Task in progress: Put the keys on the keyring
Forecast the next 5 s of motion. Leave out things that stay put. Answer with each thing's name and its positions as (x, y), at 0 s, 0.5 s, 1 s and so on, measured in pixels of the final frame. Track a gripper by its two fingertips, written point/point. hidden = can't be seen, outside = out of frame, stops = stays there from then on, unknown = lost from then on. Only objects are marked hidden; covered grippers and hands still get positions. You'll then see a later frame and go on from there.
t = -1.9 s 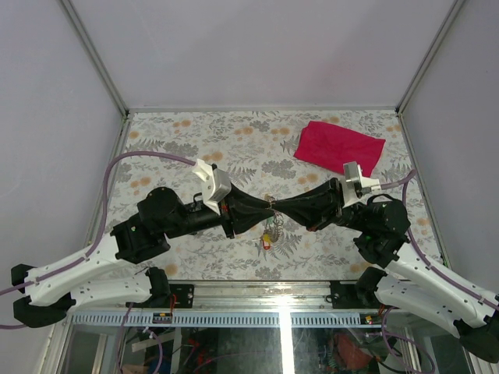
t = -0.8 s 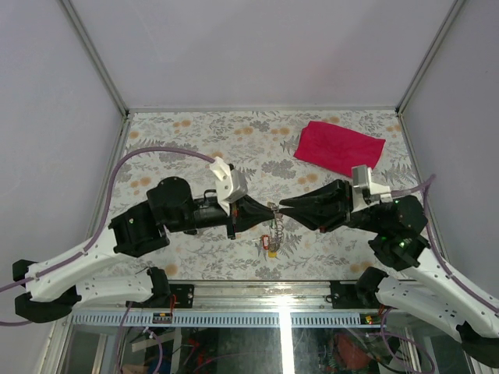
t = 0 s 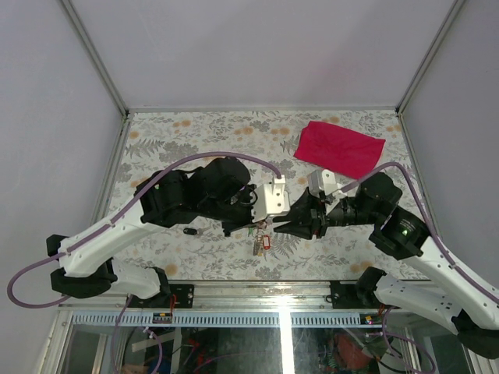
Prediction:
large keyring with tagged keys: (259, 234) (259, 235) (257, 236) (255, 235) (256, 234) (261, 234) (264, 234) (265, 233) (266, 229) (269, 221) (275, 216)
robot's left gripper: (256, 224)/(256, 224) (255, 224)/(255, 225) (256, 226)/(256, 226) (256, 226)/(256, 226) (255, 223)/(255, 225) (252, 221)/(253, 229) (258, 221)/(258, 227) (261, 225)/(261, 225) (263, 219)/(263, 219) (267, 211)/(267, 211) (275, 205)/(275, 206)
robot's right gripper: (274, 228)/(273, 220) (262, 228)/(261, 220) (259, 227)/(259, 221) (258, 226)/(257, 222) (257, 223)/(257, 223) (264, 221)/(264, 221) (265, 223)/(265, 223) (266, 222)/(266, 222) (268, 214)/(268, 214) (271, 203)/(271, 203) (277, 197)/(277, 197)

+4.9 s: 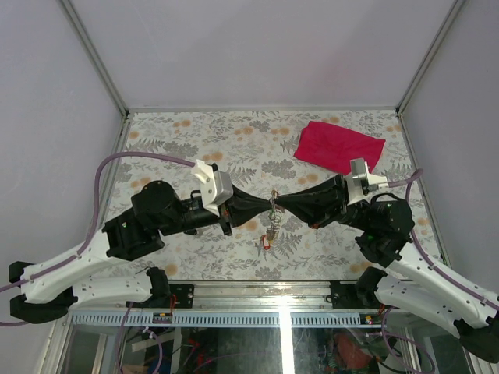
large keyring with tagged keys: (274, 216) (277, 217) (274, 219) (276, 214) (274, 221) (274, 247) (274, 260) (274, 260) (274, 260) (273, 259) (269, 254)
robot's left gripper: (273, 206)/(273, 206) (270, 203)/(271, 207) (274, 205)/(275, 210) (277, 211)/(278, 213) (277, 213)/(277, 213) (274, 216)/(274, 216) (267, 213)/(270, 219) (259, 229)/(268, 237) (257, 247)/(270, 259) (256, 250)/(262, 255) (251, 241)/(261, 250)
robot's right gripper: (276, 198)/(276, 198) (278, 198)/(278, 198) (277, 200)/(277, 200) (277, 202)/(277, 202) (277, 205)/(277, 205) (285, 207)/(285, 207) (294, 199)/(297, 196) (299, 217)/(304, 216) (304, 229)/(310, 229) stops

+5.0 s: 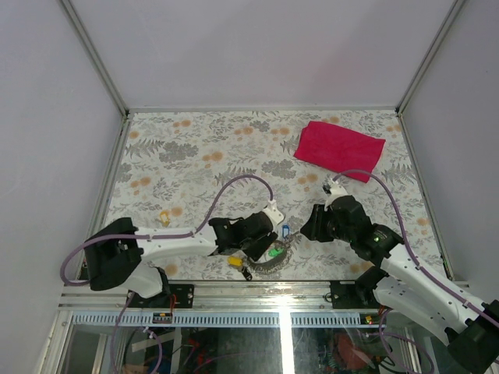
large keyring with tagged keys: (268, 253) (268, 254) (268, 254) (268, 254) (269, 253) (268, 252) (262, 252) (257, 255) stops
robot's left gripper: (252, 241)/(262, 250) (275, 243)/(281, 252) (280, 241)/(284, 249) (282, 246)/(283, 249) (282, 247)/(282, 247) (282, 242)/(282, 242) (274, 242)/(274, 242) (269, 246)/(269, 246) (260, 247)/(260, 247) (256, 249)/(256, 249) (257, 250)/(257, 250)
robot's right gripper: (301, 230)/(308, 230) (300, 230)/(307, 229) (301, 230)/(307, 229) (301, 230)/(307, 230) (301, 230)/(307, 230) (302, 228)/(308, 227) (298, 223)/(303, 220) (287, 234)/(290, 228) (279, 245)/(280, 236) (268, 251)/(268, 244) (262, 251)/(261, 243)

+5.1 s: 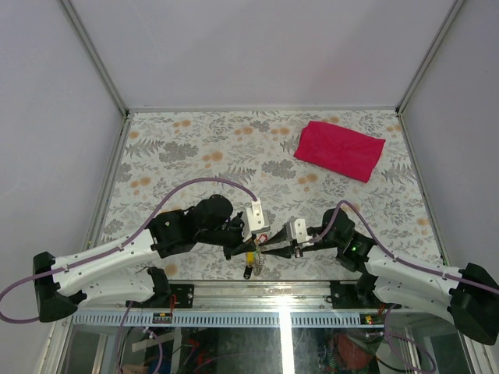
large keyring with tagged keys: (257, 256) (256, 256) (256, 255) (259, 249) (266, 250) (270, 251) (272, 250) (272, 249) (270, 247) stops
robot's left gripper: (257, 250)/(257, 250) (256, 250)/(256, 250) (256, 248)/(256, 248) (255, 235)/(256, 242) (265, 226)/(267, 241) (272, 231)/(273, 245) (272, 242)/(272, 242) (272, 238)/(272, 239) (269, 234)/(269, 235) stops
robot's right gripper: (261, 252)/(260, 245) (259, 250)/(259, 247) (258, 248)/(258, 248) (264, 240)/(264, 240) (270, 238)/(270, 238) (272, 241)/(272, 241) (273, 240)/(273, 240) (274, 236)/(274, 236) (275, 237)/(274, 230) (272, 238)/(272, 229) (270, 235)/(270, 235)

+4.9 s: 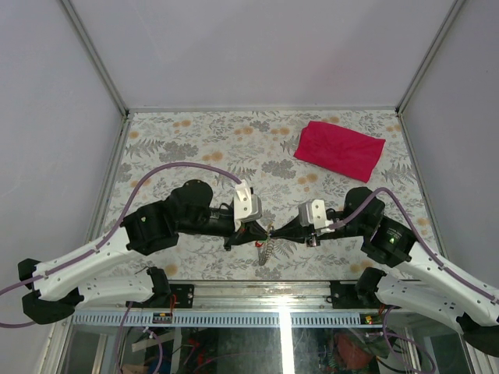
large keyring with tagged keys: (267, 245) (271, 247) (271, 247) (271, 247) (273, 248) (275, 247) (274, 241) (272, 236) (273, 230) (277, 226) (276, 223)
robot's left gripper: (268, 236)/(268, 236) (264, 231)/(265, 235) (270, 233)/(271, 241) (271, 238)/(271, 243) (271, 241)/(271, 242) (269, 240)/(269, 240) (269, 234)/(269, 234) (271, 228)/(271, 228) (270, 222)/(270, 222) (271, 224)/(271, 224) (265, 216)/(267, 223)
robot's right gripper: (270, 235)/(270, 235) (272, 236)/(272, 236) (273, 238)/(273, 238) (274, 239)/(274, 239) (275, 239)/(275, 239) (277, 237)/(277, 237) (277, 229)/(277, 229) (275, 221)/(275, 221) (278, 215)/(278, 215) stops

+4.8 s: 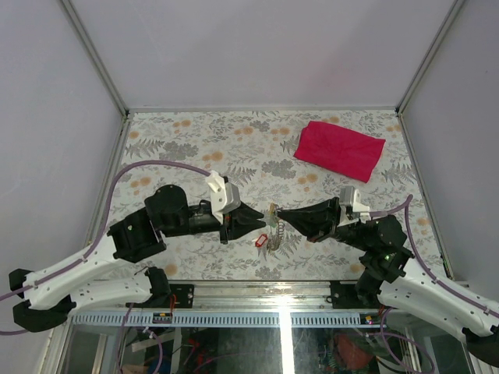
large keyring with tagged keys: (274, 226) (280, 216) (284, 208) (279, 205) (279, 205) (278, 205) (279, 205) (279, 210) (276, 214) stops
robot's left gripper: (266, 218)/(267, 223) (267, 218)/(272, 228) (269, 210)/(278, 224) (270, 200)/(282, 214) (273, 196)/(284, 209) (279, 202)/(283, 208) (280, 203)/(281, 206) (276, 213)/(277, 215) stops
robot's right gripper: (279, 212)/(279, 212) (282, 206)/(282, 206) (289, 191)/(289, 191) (287, 188)/(287, 188) (284, 190)/(284, 190) (283, 190)/(283, 190) (285, 187)/(286, 186) (303, 189)/(310, 181) (285, 214)/(287, 202) (277, 215)/(277, 203) (274, 213)/(275, 202)

